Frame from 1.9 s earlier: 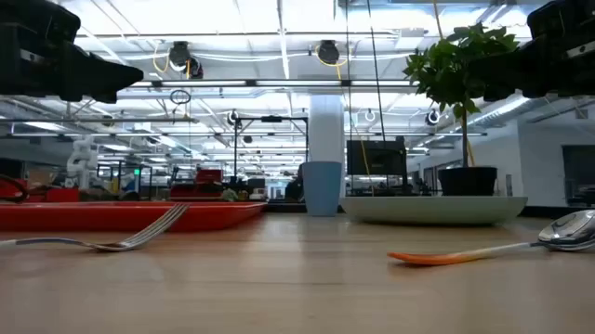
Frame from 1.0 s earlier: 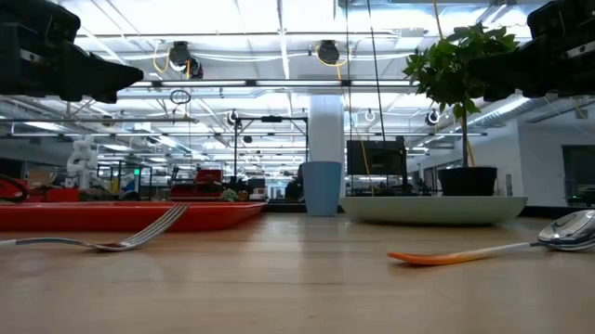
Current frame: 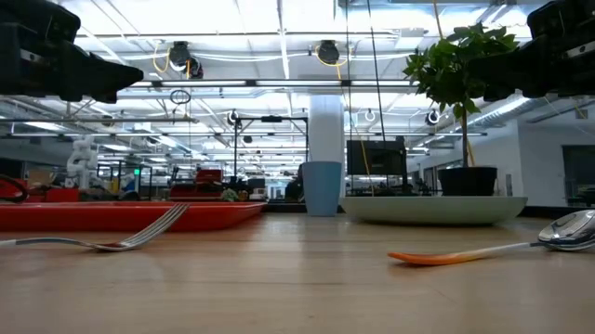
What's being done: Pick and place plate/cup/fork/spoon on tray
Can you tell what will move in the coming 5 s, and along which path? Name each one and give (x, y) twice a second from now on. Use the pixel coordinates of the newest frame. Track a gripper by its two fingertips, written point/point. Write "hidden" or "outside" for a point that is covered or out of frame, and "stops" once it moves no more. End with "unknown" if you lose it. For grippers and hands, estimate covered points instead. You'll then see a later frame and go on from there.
light blue cup: (323, 188) (323, 188) (323, 188) (323, 188) (323, 188) (323, 188) (323, 188) (323, 188) (323, 188) (323, 187) (321, 173)
robot's left gripper: (140, 73)/(136, 72) (140, 73)/(136, 72) (140, 73)/(137, 72) (140, 73)/(137, 72) (141, 74)/(137, 73) (141, 74)/(137, 73) (142, 47)/(139, 45) outside outside outside outside
robot's right gripper: (467, 84)/(467, 84) (467, 84)/(467, 84) (466, 71)/(466, 71) outside outside outside (333, 85)/(333, 85) (326, 137)/(326, 137) (323, 149)/(321, 150) (330, 177)/(328, 177) (322, 162)/(322, 161)

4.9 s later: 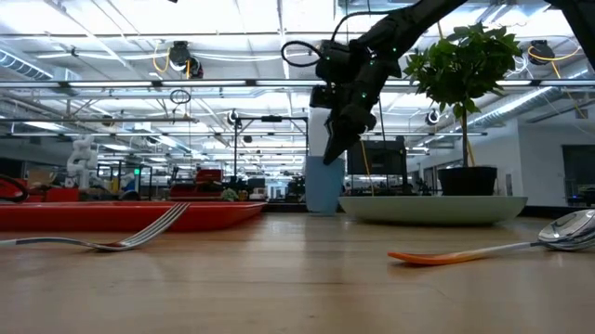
light blue cup: (324, 184) (305, 133) (274, 82) (250, 113) (242, 151) (251, 182) (252, 185) (248, 182) (254, 178) stops
robot's left gripper: outside (225, 2)/(224, 1) (236, 23)/(235, 23) (222, 27)/(221, 27) (217, 36)/(216, 35) (217, 35)/(216, 35) (217, 35)/(216, 35) (218, 35)/(216, 35) (220, 31)/(218, 31) stops
robot's right gripper: (324, 169)/(324, 169) (306, 116)/(306, 116) (278, 70)/(278, 70) (245, 89)/(245, 89) (248, 147)/(248, 147) (254, 171)/(254, 171) (251, 176)/(252, 176) (248, 170)/(248, 170) (253, 164)/(253, 164) stops

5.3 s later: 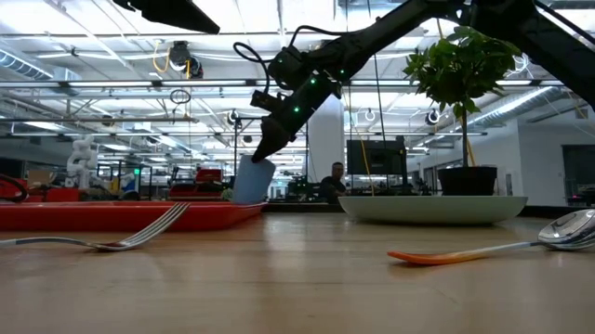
robot's left gripper: (220, 31)/(218, 30) (220, 31)/(218, 30) (220, 31)/(218, 30) (220, 30)/(219, 29) (223, 25)/(222, 24) (225, 21)/(223, 21) (225, 20)/(224, 20) (225, 16)/(223, 15) (254, 12)/(252, 11) (277, 39)/(275, 38) (282, 42)/(281, 42)
robot's right gripper: (255, 165)/(256, 164) (251, 164)/(252, 163) (243, 159)/(246, 157) (224, 152)/(227, 152) (244, 184)/(244, 184) (246, 186)/(246, 186) (246, 182)/(246, 182) (268, 147)/(268, 147) (397, 147)/(392, 151) (436, 180)/(423, 182) (431, 212)/(422, 211)

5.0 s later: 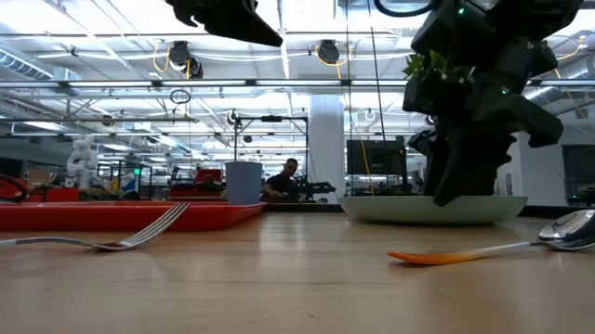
pale green plate: (433, 210) (382, 210) (387, 198) (384, 193) (386, 191) (386, 191) (386, 191) (385, 190) (377, 182) (333, 163) (260, 146)
robot's left gripper: (282, 42)/(281, 42) (285, 40)/(283, 40) (297, 58)/(292, 57) (334, 130)/(321, 135) (351, 168)/(344, 172) (347, 170)/(345, 172) (353, 167)/(346, 174) (344, 178)/(339, 182) (336, 186)/(335, 187) (316, 127)/(315, 127) (248, 107)/(247, 108)
robot's right gripper: (431, 212)/(422, 211) (424, 208)/(423, 207) (424, 188)/(424, 188) (423, 178)/(423, 178) (424, 175)/(424, 175) (424, 175)/(424, 175) (423, 174)/(423, 174) (421, 173)/(421, 173) (419, 172)/(419, 172) (414, 94)/(410, 97) (423, 1)/(418, 6)

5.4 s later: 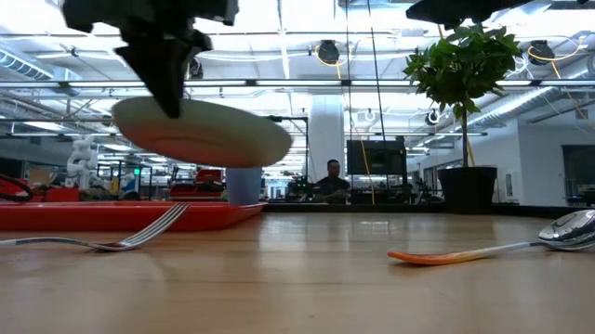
pale green plate: (202, 133) (169, 135) (156, 157) (157, 191) (161, 202) stops
robot's left gripper: (177, 119)/(176, 119) (147, 117)/(147, 118) (146, 151)/(146, 151) (150, 190)/(150, 190) (163, 187)/(161, 189) (171, 166)/(171, 165) (124, 124)/(123, 117) outside (53, 196)/(61, 196) (65, 205)/(79, 210) (24, 263)/(24, 273)
robot's right gripper: (410, 19)/(407, 21) (401, 20)/(399, 23) (397, 22)/(395, 25) (396, 27)/(394, 30) (397, 31)/(395, 35) (398, 34)/(396, 38) (403, 34)/(401, 38) (409, 43)/(406, 47) (422, 55)/(418, 59) (455, 47)/(447, 53) (476, 33)/(466, 40)

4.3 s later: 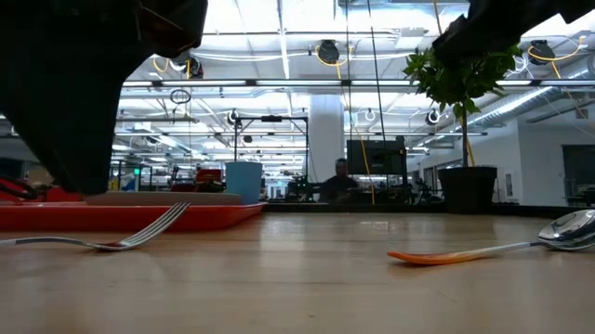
metal fork: (89, 238) (89, 238) (98, 238) (103, 190) (109, 142) (119, 148) (130, 167) (130, 203) hidden hidden hidden
robot's left gripper: (75, 192)/(90, 194) (34, 238)/(40, 248) (49, 259)/(48, 260) (90, 180)/(89, 180) (120, 146)/(117, 147) (180, 165)/(179, 166) (170, 179)/(169, 179) (155, 210)/(154, 210) (155, 222)/(153, 224) (162, 219)/(158, 223) (176, 194)/(172, 197)
robot's right gripper: (443, 56)/(437, 61) (471, 37)/(461, 43) (466, 37)/(458, 44) (467, 39)/(458, 45) (470, 44)/(461, 50) (475, 50)/(466, 56) (479, 56)/(470, 63) (474, 66)/(465, 72) stops

